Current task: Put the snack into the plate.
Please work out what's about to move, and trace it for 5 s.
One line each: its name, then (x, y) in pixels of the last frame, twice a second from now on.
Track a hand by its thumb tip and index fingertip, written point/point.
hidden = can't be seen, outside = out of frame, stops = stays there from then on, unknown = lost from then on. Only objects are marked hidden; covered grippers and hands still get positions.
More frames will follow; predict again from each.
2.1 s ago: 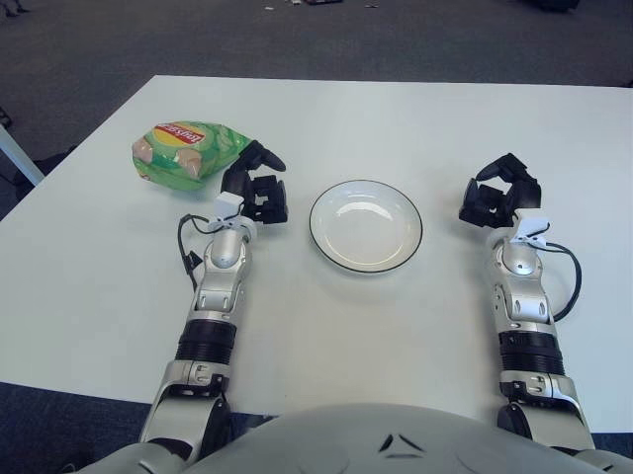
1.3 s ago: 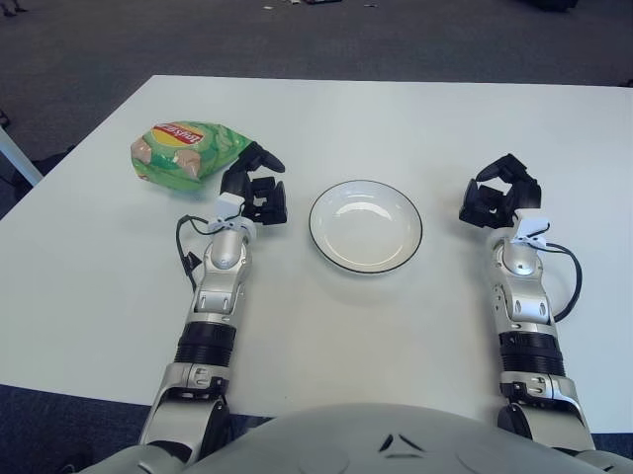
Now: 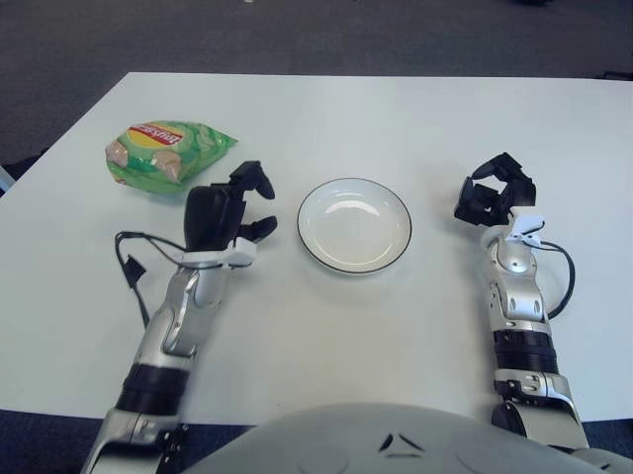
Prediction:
left robot hand: (275, 219)/(272, 197) (260, 218)/(249, 193) (249, 200)/(231, 165) (239, 188)/(221, 140) (228, 176)/(211, 114) (224, 161)/(204, 99) (212, 155)/(187, 97) (208, 162)/(180, 113) (206, 165)/(175, 122) (205, 168)/(173, 126) (202, 167)/(166, 121)

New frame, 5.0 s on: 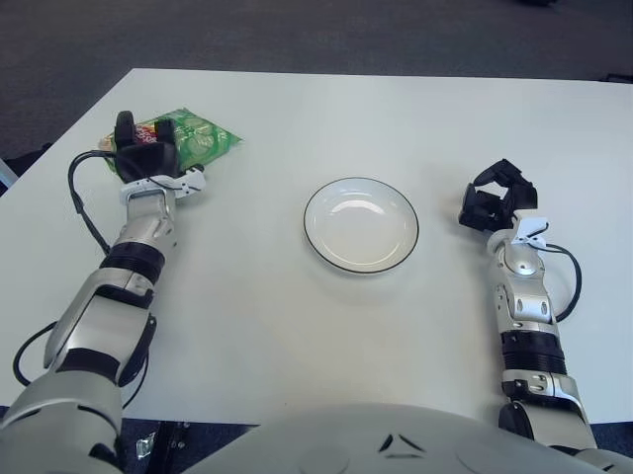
green Lay's chip bag: (165, 145) (165, 145) (164, 146) (161, 148) (157, 149) (158, 150) (164, 151) (170, 153) (208, 153) (222, 161) (223, 167)
left robot hand: (202, 167)/(166, 121) (206, 159)/(165, 115) (204, 163)/(162, 126) (202, 165)/(160, 130) (199, 165)/(158, 134) (199, 165)/(161, 131) (199, 164)/(168, 128) (199, 162)/(174, 126) (229, 144)/(223, 116) (252, 128)/(253, 103) (277, 121)/(281, 95)

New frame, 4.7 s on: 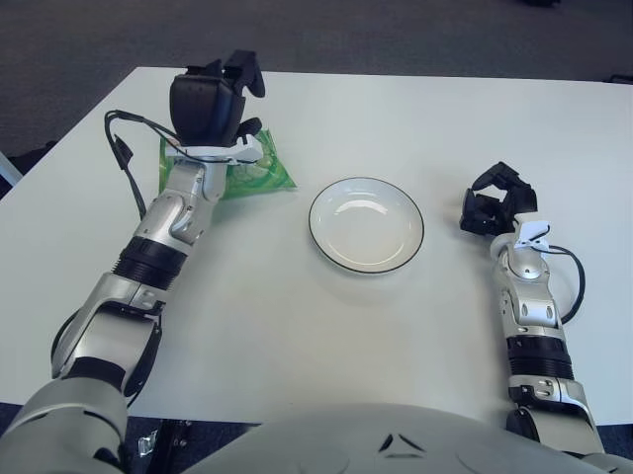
green Lay's chip bag: (223, 166) (223, 167) (223, 168) (223, 168) (223, 168) (222, 168) (220, 166) (219, 161) (221, 157) stops
left robot hand: (259, 121)/(261, 96) (288, 121)/(294, 94) (288, 127)/(293, 101) (268, 137)/(269, 114) (255, 148)/(247, 113) (247, 161)/(227, 109) (241, 173)/(218, 124) (240, 174)/(217, 124) (240, 171)/(217, 124) (237, 170)/(220, 129) (231, 170)/(219, 130)

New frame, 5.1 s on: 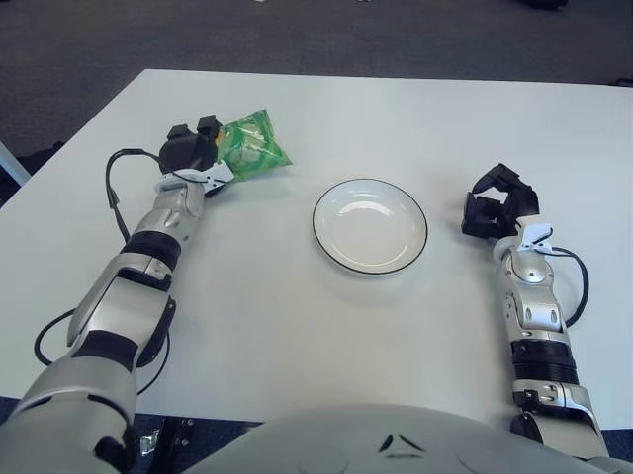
green Lay's chip bag: (224, 153) (232, 149) (270, 129) (308, 108) (345, 105) (370, 128) (380, 153) (385, 180) (376, 197) (377, 204) (375, 206)
left robot hand: (229, 170)/(219, 130) (231, 162)/(230, 123) (266, 145)/(268, 97) (300, 129)/(306, 70) (333, 125)/(343, 61) (355, 144)/(372, 84) (366, 165)/(387, 112) (370, 186)/(396, 141) (362, 200)/(395, 164) (362, 210)/(397, 174) (359, 218)/(397, 180)

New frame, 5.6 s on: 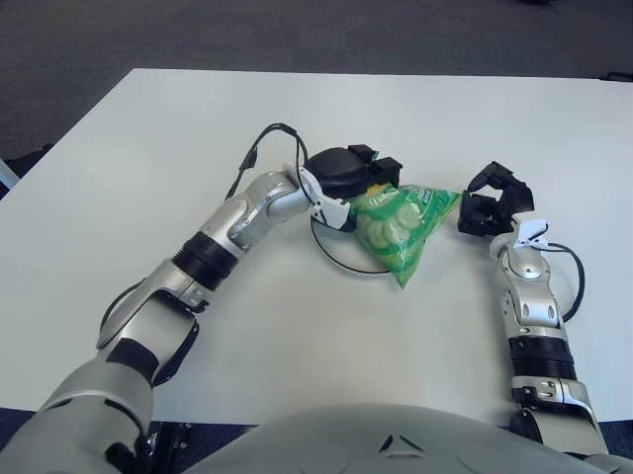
left robot hand: (354, 227)/(397, 187) (339, 238)/(397, 182) (330, 230)/(398, 149) (336, 221)/(405, 121) (344, 207)/(405, 85) (295, 170)/(326, 42) (259, 125)/(249, 27) (259, 122)/(248, 58) (255, 131)/(241, 99) (251, 168)/(242, 142) (247, 205)/(243, 186)

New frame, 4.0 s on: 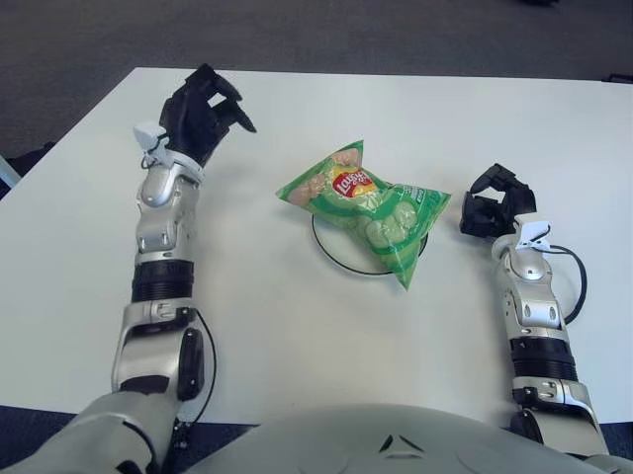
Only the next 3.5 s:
left robot hand: (255, 131)/(241, 99) (251, 168)/(242, 142) (247, 205)/(243, 186) (246, 209)/(243, 191) stops

